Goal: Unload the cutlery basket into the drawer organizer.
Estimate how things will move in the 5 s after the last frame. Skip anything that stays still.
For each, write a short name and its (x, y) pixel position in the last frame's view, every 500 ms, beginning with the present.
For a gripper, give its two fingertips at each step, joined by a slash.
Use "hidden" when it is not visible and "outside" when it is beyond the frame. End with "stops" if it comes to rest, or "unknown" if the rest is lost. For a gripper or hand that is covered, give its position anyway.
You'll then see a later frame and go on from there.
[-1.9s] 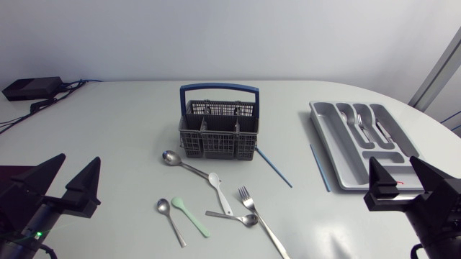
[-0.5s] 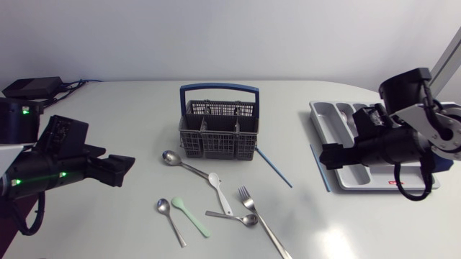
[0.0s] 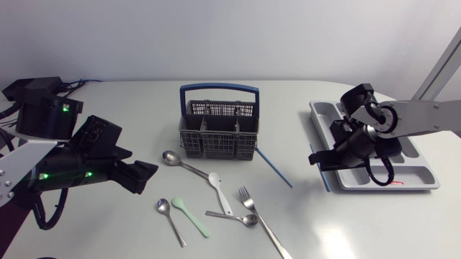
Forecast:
blue chopstick: (320, 168) (316, 167) (312, 167) (323, 163) (334, 159) (343, 156) stops
blue chopstick: (274, 168) (274, 168) (274, 168) (274, 168) (274, 168) (274, 168) (273, 168) (274, 172) (280, 193) (283, 205) (285, 206)
left gripper: (158, 167)/(133, 153) (160, 167)/(134, 153) (161, 168)/(135, 153) (172, 170)/(147, 153) (183, 173)/(159, 153) (192, 176)/(169, 154) (194, 180)/(172, 156) (200, 186)/(181, 161) (221, 202)/(213, 176) (240, 211)/(239, 184) (250, 209)/(254, 186)
right gripper: (309, 160)/(324, 152) (302, 163)/(319, 155) (295, 166)/(314, 159) (309, 158)/(324, 152) (323, 149)/(334, 146) (327, 146)/(336, 143) (295, 165)/(305, 158) (272, 185)/(282, 174) (286, 208)/(294, 201) (296, 223)/(304, 209) (297, 225)/(312, 199)

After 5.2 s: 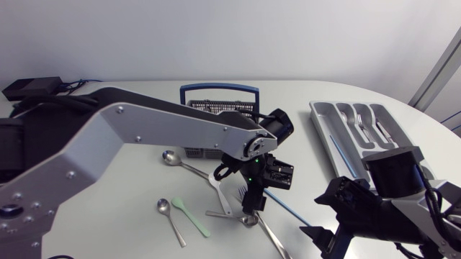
blue chopstick: (287, 207) (290, 209) (293, 213) (309, 169) (312, 136) (310, 121) (308, 111) (317, 113) (350, 132) (348, 155) (342, 163)
left gripper: (251, 206)/(258, 188) (253, 205)/(260, 193) (259, 204)/(261, 199) (275, 177)/(275, 173) (287, 157)/(285, 154) (290, 149)/(288, 145) (292, 143)/(290, 137) (291, 142)/(290, 129) (261, 154)/(253, 139) (229, 215)/(229, 191) (225, 242)/(229, 217)
right gripper: (299, 227)/(314, 201) (302, 226)/(318, 200) (305, 223)/(322, 197) (310, 186)/(332, 168) (307, 142)/(315, 136) (300, 127)/(304, 124) (294, 122)/(296, 119) (303, 126)/(305, 123) (344, 139)/(346, 135) (351, 153)/(349, 141) (350, 158)/(354, 144)

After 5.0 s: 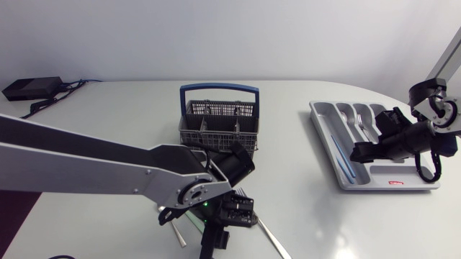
small metal spoon: (233, 217) (233, 217) (241, 196) (250, 169) (259, 142) (265, 117) (271, 92) (279, 93) (316, 125) (379, 154) (407, 165)
left gripper: (225, 242)/(229, 217) (231, 231)/(234, 212) (241, 204)/(243, 190) (253, 173)/(252, 165) (264, 143)/(262, 139) (271, 115)/(269, 110) (278, 86)/(277, 82) (274, 74)/(271, 69) (240, 62)/(230, 55) (183, 117)/(168, 107) (177, 171)/(161, 152)
right gripper: (350, 158)/(354, 144) (348, 164)/(353, 150) (339, 161)/(346, 149) (329, 155)/(338, 147) (315, 147)/(326, 141) (290, 129)/(298, 125) (265, 111)/(269, 108) (267, 112)/(269, 109) (307, 138)/(309, 136) (373, 164)/(375, 161) (405, 170)/(407, 167)

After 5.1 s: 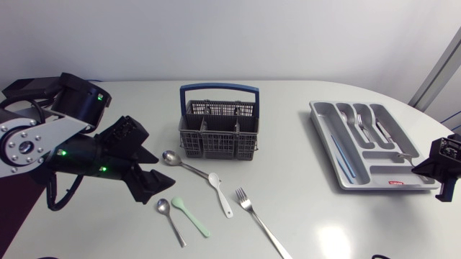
small metal spoon: (413, 167) (404, 177) (399, 181) hidden hidden (399, 181) (399, 181) (399, 181) hidden hidden hidden
small metal spoon: (171, 222) (171, 222) (171, 222) (171, 222) (173, 224) (177, 231) (180, 234) (182, 236) (182, 210) (198, 173) (202, 166)
left gripper: (176, 181)/(159, 160) (167, 190)/(151, 168) (161, 204)/(148, 184) (163, 212)/(155, 199) (167, 213)/(163, 206) (168, 213)/(165, 208) (172, 214)/(170, 210) (177, 216)/(175, 212) (172, 187)/(170, 183) (183, 155)/(182, 152) (187, 149)/(185, 146)
right gripper: (411, 171)/(413, 168) (410, 174)/(414, 161) (379, 181)/(387, 157) (345, 198)/(353, 170) (329, 210)/(337, 180) (326, 215)/(334, 185) (325, 217)/(333, 186) (324, 217)/(333, 186) (304, 207)/(315, 175) (242, 182)/(256, 157) (215, 175)/(228, 154)

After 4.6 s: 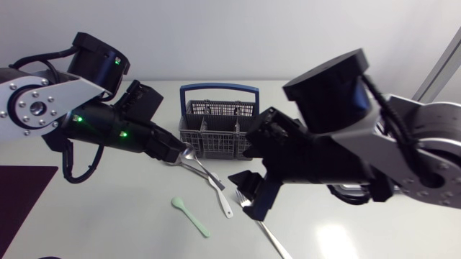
small metal spoon: (202, 165) (202, 166) (202, 167) (202, 166) (201, 166) (211, 168) (273, 168) (348, 167) (393, 171) (392, 177) (391, 178)
left gripper: (187, 149)/(185, 145) (187, 149)/(185, 146) (187, 150)/(186, 146) (187, 148)/(185, 144) (184, 146)/(182, 142) (181, 125)/(172, 118) (182, 143)/(171, 129) (183, 172)/(173, 151) (182, 194)/(173, 168) (177, 208)/(172, 178) (179, 217)/(181, 182)
right gripper: (228, 177)/(242, 153) (211, 174)/(225, 154) (195, 171)/(208, 155) (194, 167)/(201, 159) (196, 165)/(200, 160) (210, 169)/(213, 164) (272, 170)/(274, 166) (344, 170)/(346, 167) (388, 173)/(390, 170) (393, 179)/(394, 169) (391, 187)/(390, 160)

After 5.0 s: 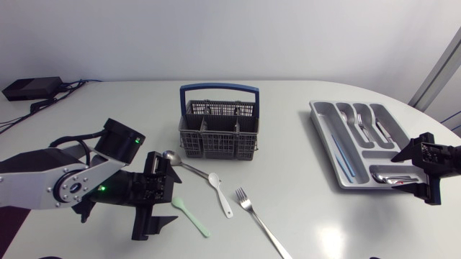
green plastic spoon: (190, 217) (190, 217) (189, 217) (184, 227) (191, 221) (204, 217) (209, 216) (211, 215) (217, 205) (233, 166) (243, 127)
left gripper: (179, 217)/(181, 182) (177, 222)/(187, 195) (179, 218)/(185, 209) (176, 228)/(179, 222) (184, 224)/(186, 219) (197, 221)/(199, 216) (205, 220)/(207, 215) (210, 218)/(211, 213) (215, 196)/(215, 181) (221, 154)/(213, 125) (221, 138)/(207, 111)
right gripper: (391, 187)/(390, 160) (354, 211)/(350, 176) (346, 216)/(344, 178) (328, 219)/(328, 179) (294, 224)/(292, 183) (255, 225)/(253, 186) (233, 222)/(231, 197) (227, 217)/(225, 206) (234, 206)/(233, 202) (249, 175)/(251, 170) (257, 145)/(261, 139)

